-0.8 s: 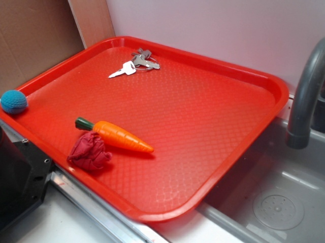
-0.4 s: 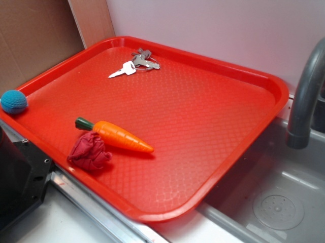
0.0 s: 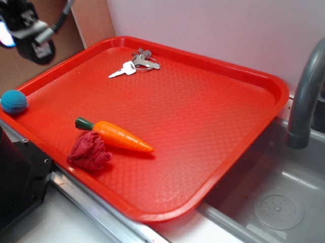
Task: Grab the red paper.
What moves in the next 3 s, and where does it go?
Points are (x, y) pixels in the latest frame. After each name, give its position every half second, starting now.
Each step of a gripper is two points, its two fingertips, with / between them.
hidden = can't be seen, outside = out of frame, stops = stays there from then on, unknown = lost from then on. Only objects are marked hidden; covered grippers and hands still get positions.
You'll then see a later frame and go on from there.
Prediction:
crumpled red paper: (90, 151) (90, 151) (90, 151) (92, 152) (94, 153) (95, 113) (96, 47)
orange toy carrot: (115, 135) (115, 135) (115, 135) (117, 134) (119, 133) (122, 125) (124, 113)
robot's right gripper: (21, 47)/(50, 58) (15, 117)/(39, 134) (65, 138)/(92, 156) (66, 137)/(92, 155) (86, 148)/(105, 161) (108, 137)/(124, 148) (89, 42)/(107, 47)

